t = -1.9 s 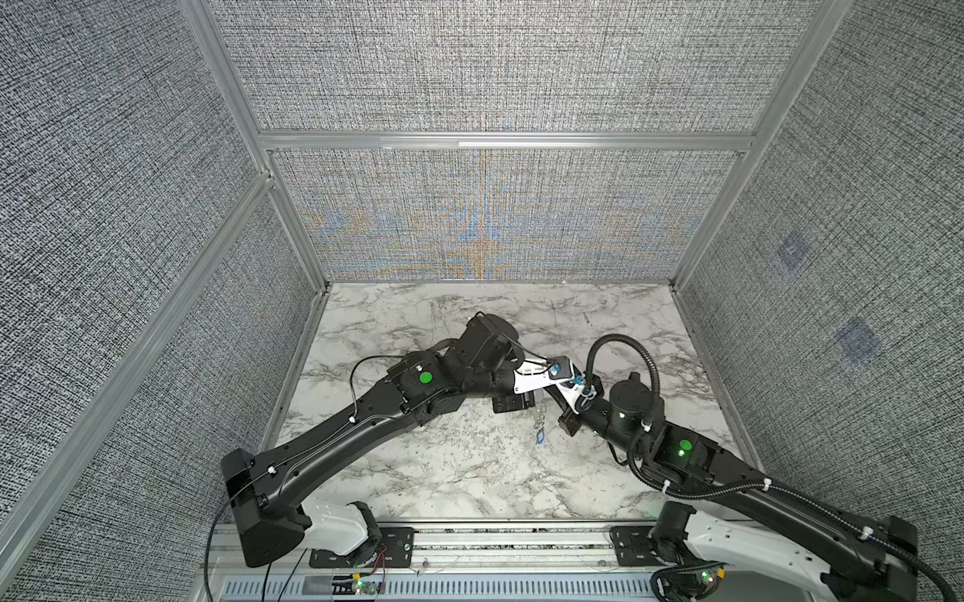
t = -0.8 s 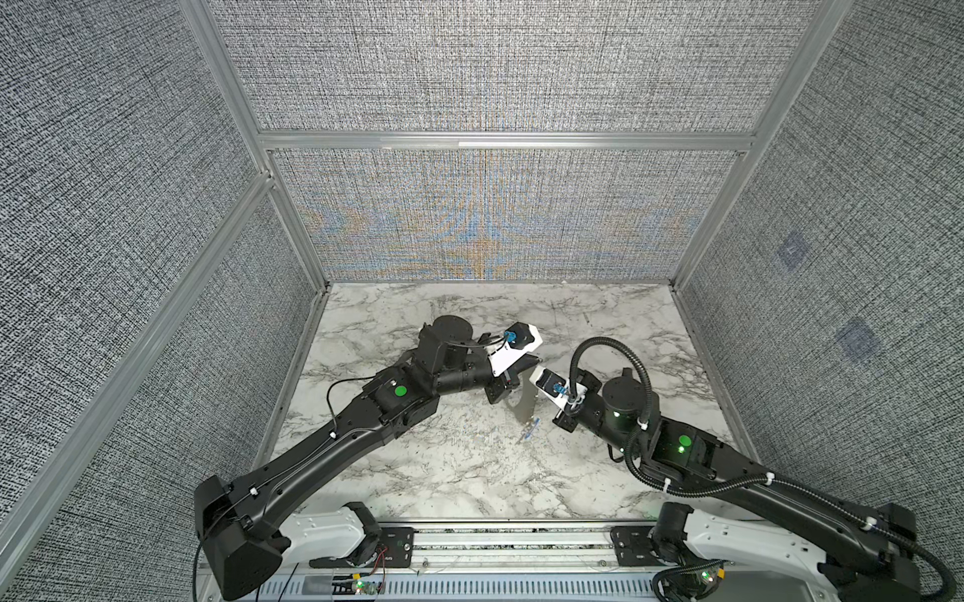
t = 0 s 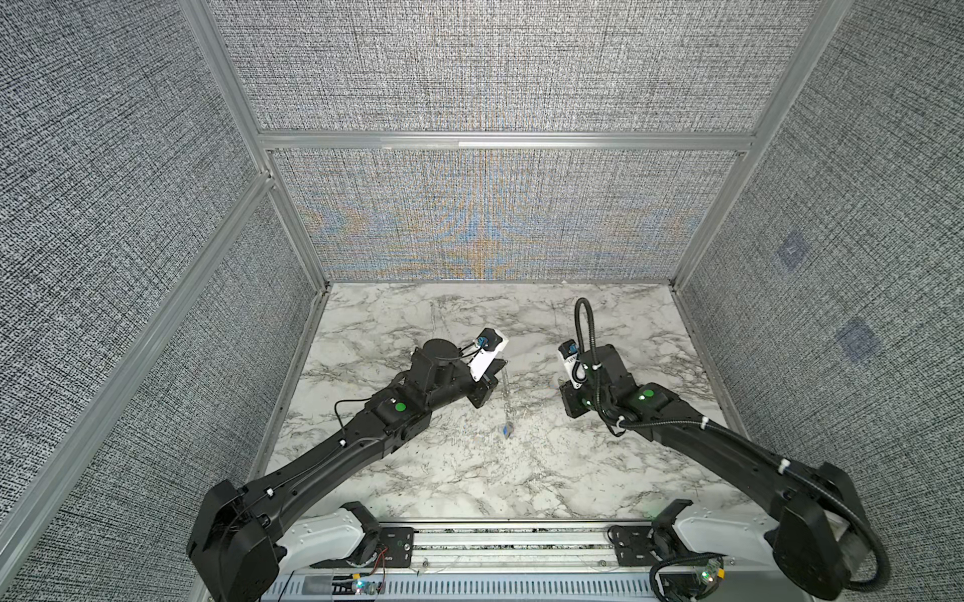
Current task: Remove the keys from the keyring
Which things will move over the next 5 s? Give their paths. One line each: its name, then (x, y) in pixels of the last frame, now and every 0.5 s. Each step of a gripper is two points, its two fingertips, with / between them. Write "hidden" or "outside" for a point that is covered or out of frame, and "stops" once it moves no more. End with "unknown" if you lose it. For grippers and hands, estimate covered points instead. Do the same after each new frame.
flat metal keyring plate: (506, 396) (503, 391) (491, 393) (469, 397) (460, 396) (455, 396) stops
key with blue tag: (508, 429) (505, 411) (508, 403) (495, 415) (490, 414) (487, 417) stops
robot's left gripper: (504, 363)/(504, 363) (504, 368)/(504, 368) (483, 368)/(483, 368) (446, 370)/(446, 370) (430, 375)/(430, 375) (422, 375)/(429, 377) (425, 355)/(437, 357) (417, 370)/(428, 367) (416, 373)/(426, 371) (414, 372)/(425, 371) (401, 366)/(413, 364)
robot's right gripper: (563, 387)/(564, 387) (565, 404)/(565, 404) (561, 401)/(576, 400) (563, 390)/(581, 387) (552, 396)/(570, 391) (535, 402)/(551, 393) (502, 401)/(514, 386) (479, 415)/(485, 401) (481, 419)/(483, 412) (489, 425)/(491, 421) (476, 410)/(480, 403)

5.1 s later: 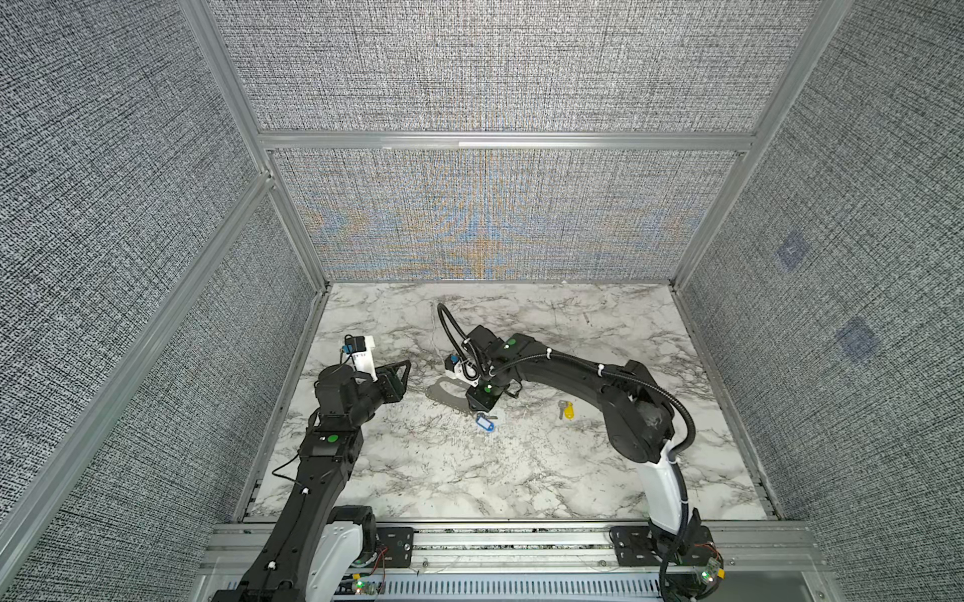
flat metal keyring plate: (450, 396) (450, 396) (449, 393) (461, 382) (470, 389) (492, 401) stops
key with blue tag: (485, 421) (485, 423) (478, 420) (476, 408) (483, 393) (491, 389) (493, 393) stops
robot's left gripper: (398, 365)/(409, 363) (395, 371)/(407, 369) (395, 372)/(406, 370) (398, 367)/(410, 367) (415, 360)/(424, 366) (440, 375)/(445, 383) (463, 389)/(466, 398) (469, 384)/(472, 393) (473, 384)/(477, 392) (469, 384)/(474, 395) (469, 389)/(475, 401)
robot's right gripper: (472, 408)/(477, 401) (469, 412)/(475, 405) (471, 407)/(471, 407) (476, 395)/(476, 395) (476, 381)/(476, 381) (481, 379)/(481, 378) stops

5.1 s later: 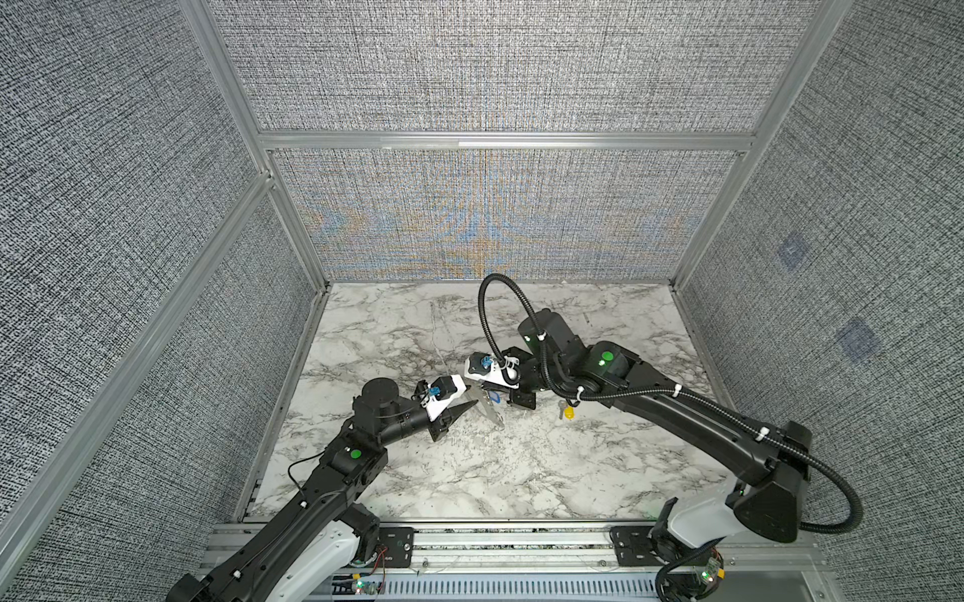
key with blue tag: (494, 397) (493, 402) (490, 405) (490, 406) (496, 409) (497, 414) (496, 414) (492, 414) (490, 415) (496, 414) (497, 418)
robot's left gripper: (471, 388)/(477, 401) (477, 392)/(482, 404) (478, 395)/(480, 402) (481, 396)/(483, 399) (486, 394)/(487, 397) (479, 398)/(481, 405) (479, 404)/(482, 412) (483, 402)/(486, 410) stops

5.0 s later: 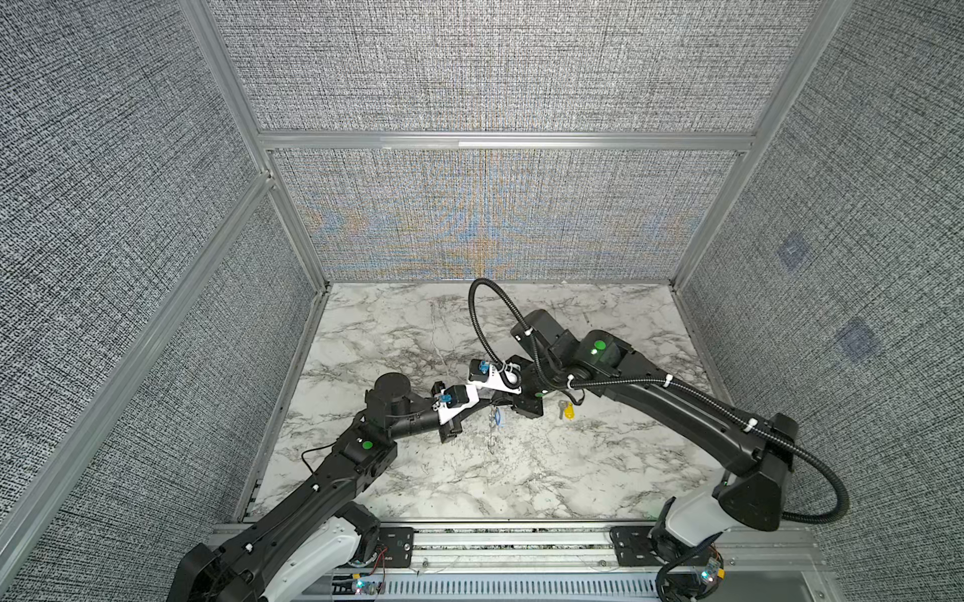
robot's right gripper: (493, 402)/(493, 401) (493, 402)/(493, 401) (490, 403)/(490, 402) (489, 401)/(489, 400) (489, 402)/(489, 401) (493, 403)/(492, 394) (512, 407)/(512, 395) (504, 408)/(505, 400) (502, 407)/(503, 399) (511, 411)/(512, 400) (510, 410)/(512, 400)

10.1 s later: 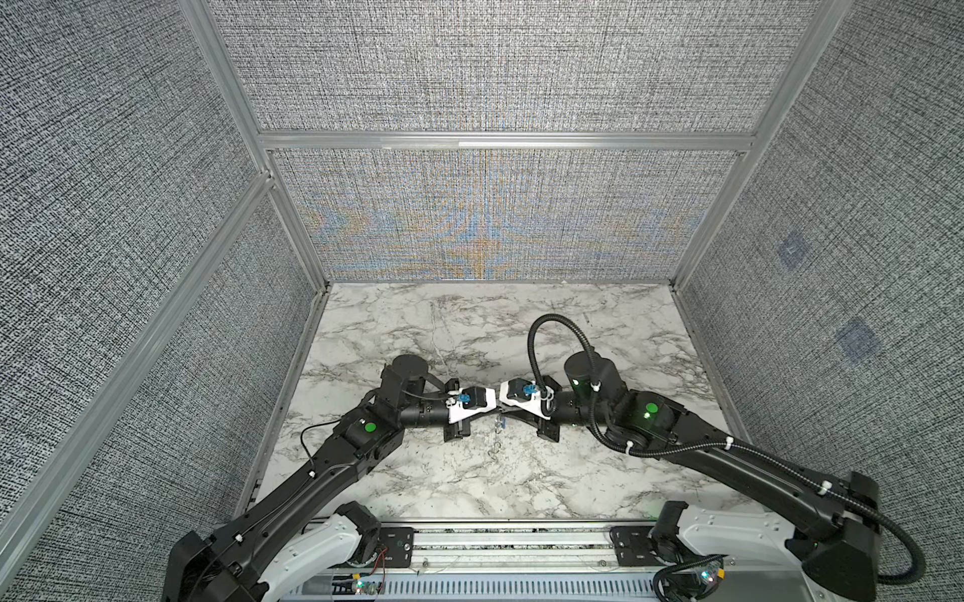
robot's left gripper: (500, 410)/(500, 410) (505, 405)/(505, 405) (508, 402)/(508, 402) (507, 404)/(507, 404) (507, 405)/(507, 405) (498, 387)/(500, 399) (501, 398)/(502, 408) (504, 402)/(504, 405) (507, 404)/(507, 404) (510, 395)/(510, 395) (511, 391)/(511, 391)
robot's right gripper: (503, 413)/(504, 404) (515, 412)/(518, 402) (513, 409)/(514, 401) (512, 407)/(513, 402) (511, 405)/(511, 404) (509, 406)/(509, 405) (508, 408)/(508, 407) (507, 406)/(507, 405) (511, 406)/(512, 398) (520, 415)/(524, 401) (514, 406)/(519, 392)

